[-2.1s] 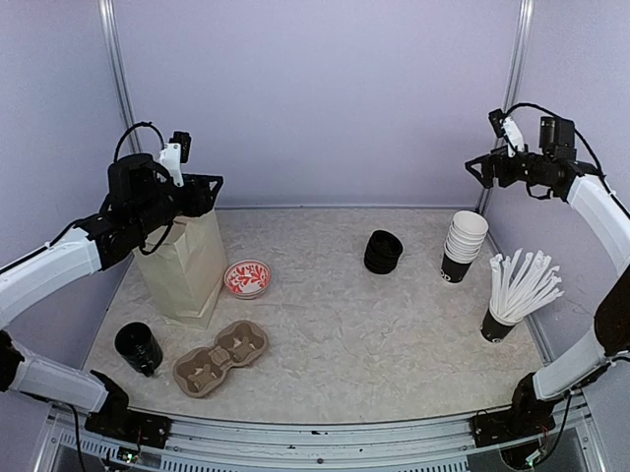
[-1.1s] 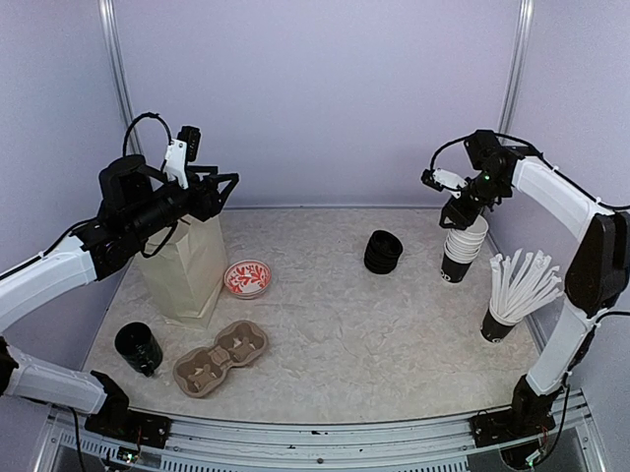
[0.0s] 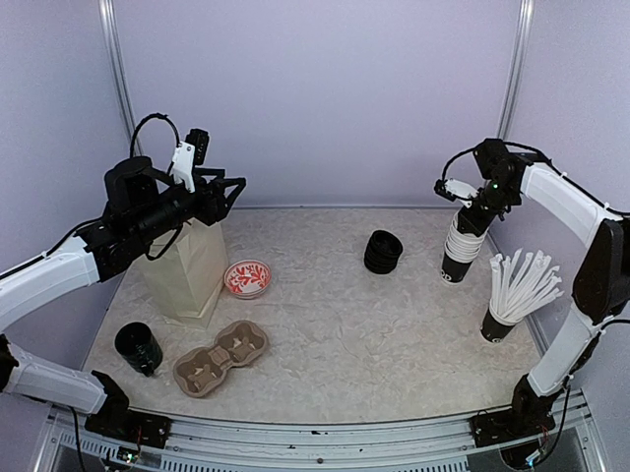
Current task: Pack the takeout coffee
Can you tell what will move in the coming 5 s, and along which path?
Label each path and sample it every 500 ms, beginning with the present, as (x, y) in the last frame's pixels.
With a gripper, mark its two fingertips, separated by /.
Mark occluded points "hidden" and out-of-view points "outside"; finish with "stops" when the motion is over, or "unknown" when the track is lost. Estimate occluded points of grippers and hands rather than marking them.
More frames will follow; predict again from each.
black paper cup: (467, 235) (469, 222) (472, 210) (472, 201) (456, 185) (381, 286) (366, 310) (358, 322) stops
black paper cup: (466, 239) (468, 228) (470, 216) (462, 226) (462, 227) hidden hidden hidden (462, 227) stops
stack of paper cups: (463, 248) (465, 236) (467, 225) (460, 235) (460, 236) hidden hidden (460, 236) stops
robot's left gripper: (224, 173)/(244, 182) (226, 174)/(246, 183) (232, 180)/(252, 190) (239, 190)/(258, 200) (241, 184)/(261, 194) (234, 176)/(256, 187) (235, 177)/(256, 188) (238, 180)/(259, 192) (242, 184)/(264, 196) (245, 187)/(266, 199) (247, 192)/(268, 205)
robot's right gripper: (461, 230)/(462, 228) (467, 212)/(467, 212) (471, 206)/(471, 206) (470, 198)/(471, 197) (465, 178)/(465, 178) (385, 291)/(384, 291) (364, 324)/(364, 324) (359, 303)/(357, 290) (387, 247)/(394, 235) (380, 252)/(388, 240) (377, 253)/(383, 245)

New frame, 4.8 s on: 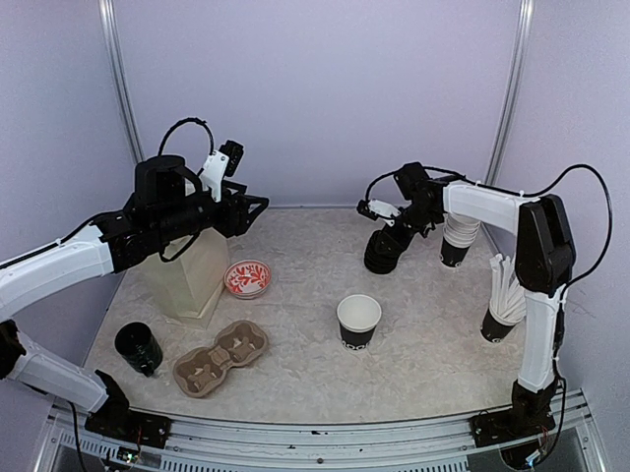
black plastic lid: (386, 244) (384, 232) (381, 212) (379, 210) (365, 203) (365, 205) (366, 207) (366, 209) (366, 214) (349, 240) (311, 270)
black plastic lid: (384, 249) (377, 244) (367, 236) (346, 303) stops
robot's left gripper: (246, 190)/(266, 202) (248, 195)/(268, 208) (248, 187)/(271, 203) (264, 177)/(290, 197) (285, 181)/(315, 213) (323, 199)/(348, 232) (344, 203)/(368, 235) (353, 203)/(377, 235) (352, 205)/(375, 231) (334, 230)/(354, 256) (293, 266)/(311, 292)
robot's right gripper: (378, 251)/(384, 241) (379, 252)/(381, 249) (378, 234)/(379, 233) (376, 224)/(376, 222) (372, 217)/(372, 215) (379, 220)/(378, 219) (378, 222)/(375, 221) (379, 223)/(375, 222) (390, 221)/(376, 214) (390, 266)/(388, 250) (383, 322)/(379, 299)

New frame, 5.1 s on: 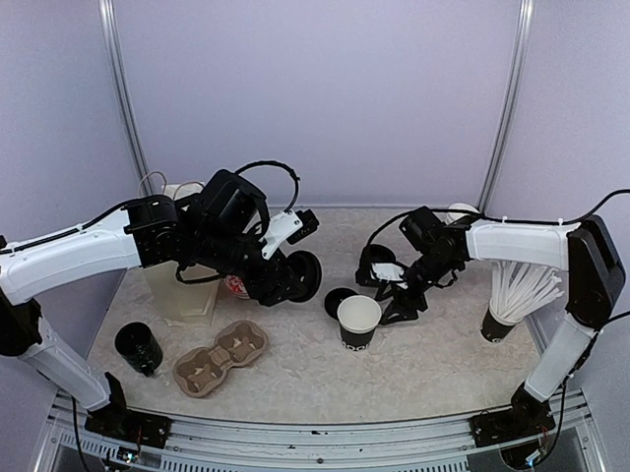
black paper cup: (359, 323) (334, 337) (331, 341) (331, 341) (331, 341) (334, 341) (340, 340) (341, 340) (341, 340) (338, 340) (332, 341)
black plastic lid: (302, 276) (291, 281) (305, 302) (323, 315) (327, 319) (331, 321) (341, 329) (342, 330) (342, 328) (339, 329) (332, 330)
robot's left gripper: (286, 265)/(304, 291) (276, 270)/(292, 297) (291, 291)/(306, 317) (311, 304)/(325, 329) (314, 309)/(328, 333) (319, 311)/(334, 335) (328, 310)/(346, 337) (318, 295)/(340, 319) (299, 306)/(321, 314) (304, 311)/(324, 315) (304, 317)/(322, 321)
robot's right gripper: (381, 323)/(377, 300) (359, 350)/(352, 330) (372, 325)/(367, 304) (379, 311)/(375, 290) (379, 311)/(375, 291) (379, 311)/(375, 291) (380, 311)/(375, 291) (382, 309)/(377, 292) (370, 326)/(365, 307) (355, 335)/(351, 311) (351, 339)/(347, 315)

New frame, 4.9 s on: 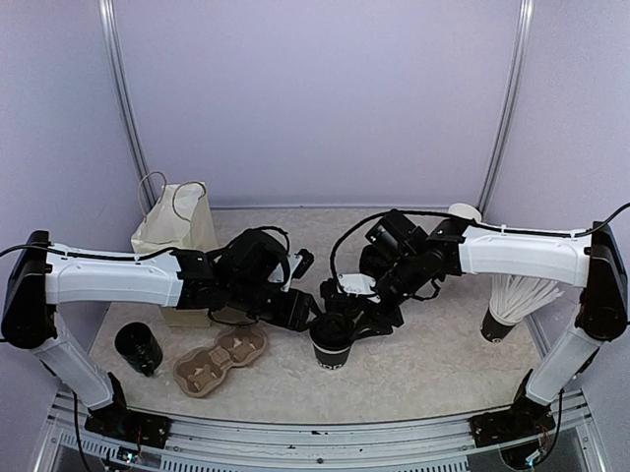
robot's left gripper: (304, 316)/(323, 320) (295, 312)/(319, 317) (293, 318)/(309, 316) (298, 327)/(314, 325) (305, 328)/(320, 327) (311, 333)/(324, 332) (307, 320)/(327, 324) (284, 205)/(312, 208) (267, 167)/(297, 173) (265, 179)/(293, 185) (264, 178)/(292, 184)
robot's right gripper: (351, 338)/(347, 315) (353, 334)/(349, 308) (360, 303)/(361, 291) (356, 317)/(356, 306) (354, 325)/(353, 317) (351, 328)/(351, 320) (358, 328)/(356, 314) (364, 315)/(354, 286) (346, 342)/(332, 312) (339, 347)/(325, 316) (338, 349)/(324, 313)

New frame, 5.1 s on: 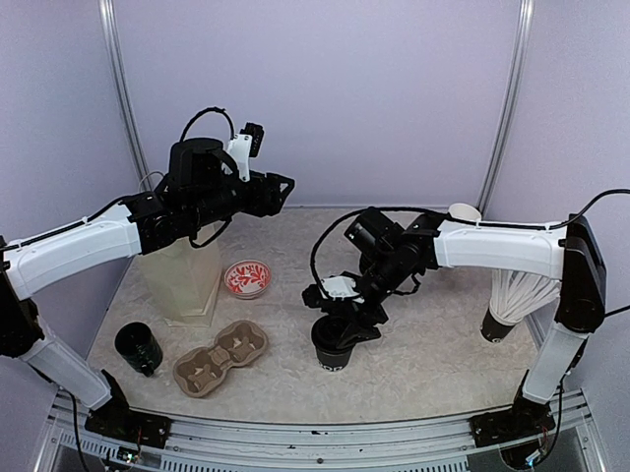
black paper cup: (334, 344) (333, 343) (330, 340) (315, 303) (319, 264) stops
black plastic lid: (334, 333) (334, 332) (330, 330) (315, 291) (319, 251) stops
robot's left gripper: (264, 178)/(292, 184) (264, 179)/(292, 184) (264, 179)/(292, 184) (263, 178)/(291, 184) (257, 173)/(286, 178) (257, 173)/(286, 179) (257, 175)/(285, 181) (264, 180)/(292, 188) (269, 187)/(297, 196) (271, 189)/(299, 199) (271, 193)/(299, 203)
robot's right gripper: (338, 348)/(324, 312) (339, 348)/(326, 314) (335, 346)/(324, 317) (312, 297)/(309, 269) (314, 255)/(322, 235) (317, 253)/(330, 234) (325, 248)/(338, 229) (413, 190)/(430, 175) (451, 210)/(464, 202) (451, 221)/(459, 216) (454, 219)/(457, 218)

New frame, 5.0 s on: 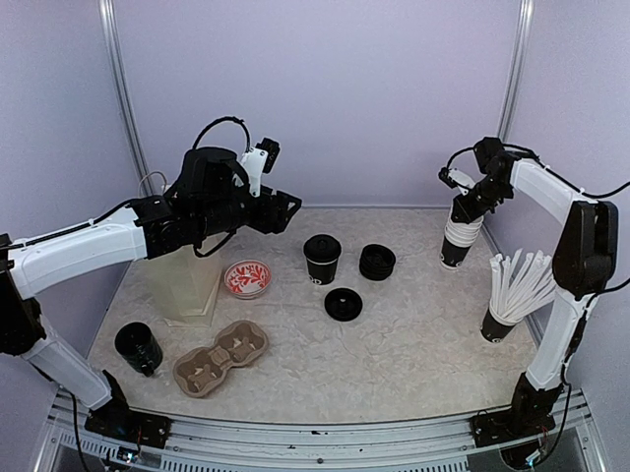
black paper cup: (463, 227) (463, 227) (468, 217) (471, 212) (473, 196) (472, 175) (399, 247) (353, 319) (348, 336) stops
robot's left gripper: (272, 193)/(299, 204) (273, 198)/(301, 209) (275, 199)/(302, 210) (277, 200)/(305, 212) (279, 201)/(307, 212) (278, 199)/(306, 211) (273, 183)/(302, 196) (253, 182)/(282, 191) (254, 180)/(283, 189) (255, 180)/(284, 190) (261, 182)/(290, 193)
robot's right gripper: (454, 219)/(457, 218) (455, 219)/(456, 219) (465, 207)/(465, 206) (467, 205)/(468, 205) (469, 202)/(469, 202) (474, 169)/(474, 169) (392, 247)/(392, 247) (351, 329)/(350, 328) (354, 351)/(351, 343) (358, 288)/(356, 275) (366, 308)/(363, 291)

